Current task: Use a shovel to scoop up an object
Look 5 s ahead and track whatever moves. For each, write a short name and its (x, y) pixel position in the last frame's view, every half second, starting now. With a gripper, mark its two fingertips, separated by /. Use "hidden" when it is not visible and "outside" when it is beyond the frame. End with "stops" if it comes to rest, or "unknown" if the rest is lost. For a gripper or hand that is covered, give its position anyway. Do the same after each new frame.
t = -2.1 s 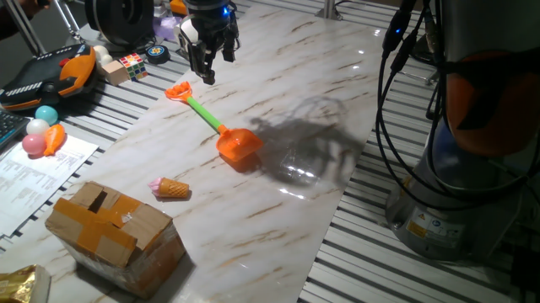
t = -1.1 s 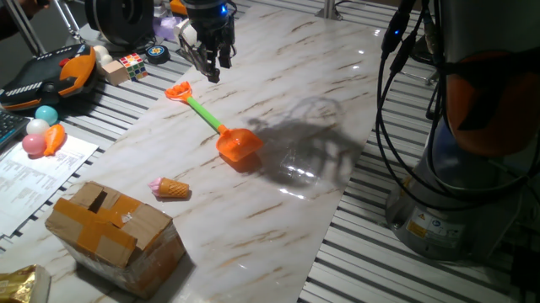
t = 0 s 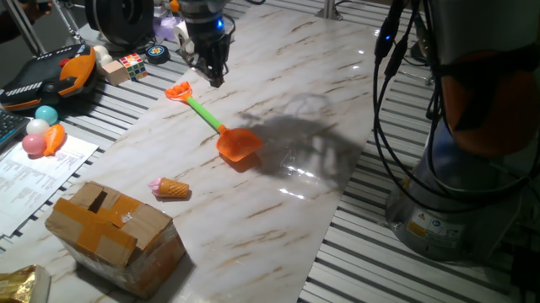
gripper: (219, 85)/(219, 85) (217, 91)/(217, 91) (217, 94)/(217, 94) (218, 97)/(218, 97) (217, 98)/(217, 98) (216, 98)/(216, 98) (216, 98)/(216, 98) (213, 98)/(213, 98) (210, 104)/(210, 104) (206, 108)/(210, 106) (199, 114)/(215, 105)

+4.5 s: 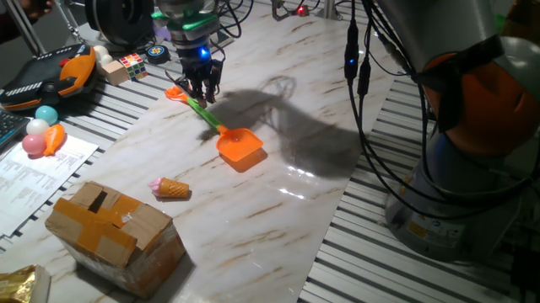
orange toy shovel with green handle: (219, 126) (219, 126) (219, 126) (219, 126) (219, 126) (219, 126) (219, 126) (219, 126) (220, 122) (219, 115) (220, 105)
gripper: (206, 109)/(211, 106) (199, 114)/(215, 105) (199, 119)/(216, 110) (200, 122)/(217, 113) (201, 124)/(217, 116) (202, 125)/(217, 118) (203, 125)/(217, 118) (205, 124)/(215, 119) (208, 122)/(213, 119) (208, 112)/(213, 109) (211, 98)/(217, 96)

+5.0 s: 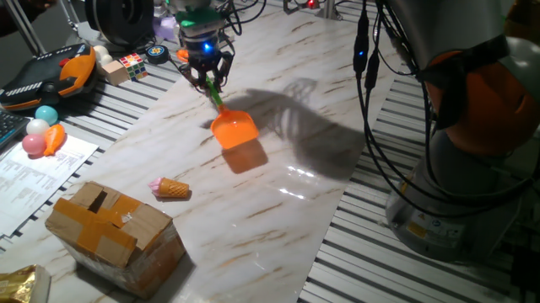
orange toy shovel with green handle: (220, 105) (217, 104) (214, 102) (213, 97) (211, 95) (209, 94) (209, 95) (208, 97) (207, 102) (206, 108) (206, 115)
gripper: (211, 98)/(217, 96) (210, 95)/(216, 93) (209, 93)/(215, 92) (211, 86)/(217, 85) (212, 83)/(219, 83) (213, 82)/(219, 83) (213, 82)/(219, 83) (214, 83)/(221, 84) (212, 87)/(218, 89) (211, 92)/(217, 93) (214, 101)/(220, 102)

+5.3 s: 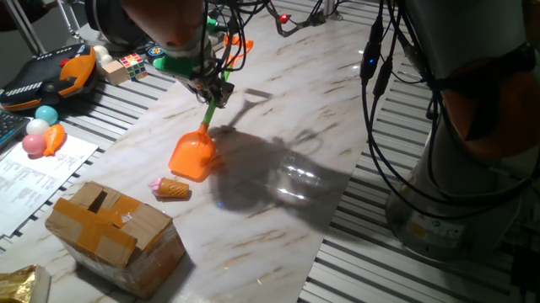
orange toy shovel with green handle: (207, 119) (208, 119) (208, 119) (208, 121) (208, 125) (208, 129) (207, 134) (205, 139) (202, 145) (200, 150) (198, 156)
toy ice cream cone: (170, 188) (170, 188) (170, 188) (170, 188) (170, 188) (170, 188) (170, 189) (167, 193) (164, 198) (161, 203) (158, 208)
gripper: (214, 104)/(220, 106) (216, 103)/(222, 105) (216, 103)/(222, 105) (216, 105)/(222, 107) (216, 108)/(222, 111) (216, 112)/(222, 114) (216, 117)/(222, 119) (214, 122)/(220, 124) (212, 128)/(218, 130) (210, 134)/(216, 137) (209, 140)/(215, 142)

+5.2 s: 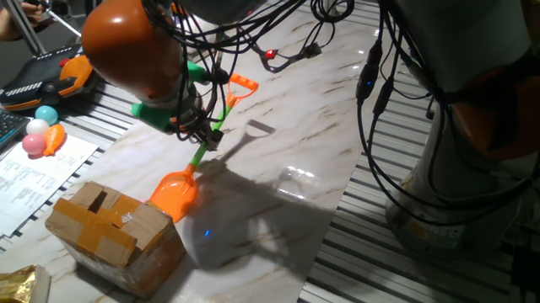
orange toy shovel with green handle: (197, 159) (196, 162) (195, 165) (191, 162) (185, 151) (183, 137) (183, 138) (182, 139) (183, 141) stops
toy ice cream cone: (158, 210) (156, 212) (157, 210) (170, 194) (167, 177) (170, 163) (170, 161) (171, 160) (172, 161) stops
gripper: (209, 142)/(214, 145) (206, 148)/(212, 151) (204, 152)/(210, 155) (203, 152)/(209, 155) (200, 136)/(206, 139) (195, 121)/(202, 122) (196, 119)/(202, 120) (193, 122)/(199, 124) (194, 124)/(200, 125) (196, 128)/(202, 129) (196, 130)/(202, 132)

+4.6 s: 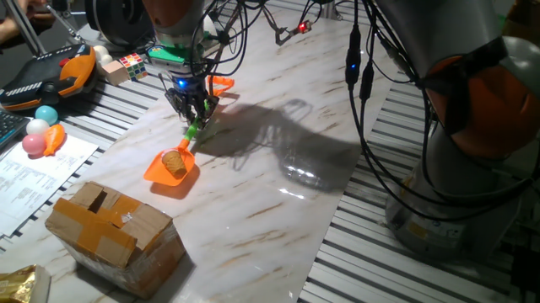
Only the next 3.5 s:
gripper: (196, 128)/(202, 129) (196, 131)/(202, 132) (196, 134)/(202, 135) (193, 133)/(206, 136) (192, 119)/(216, 123) (208, 105)/(218, 106) (216, 91)/(216, 91) (212, 89)/(212, 89)

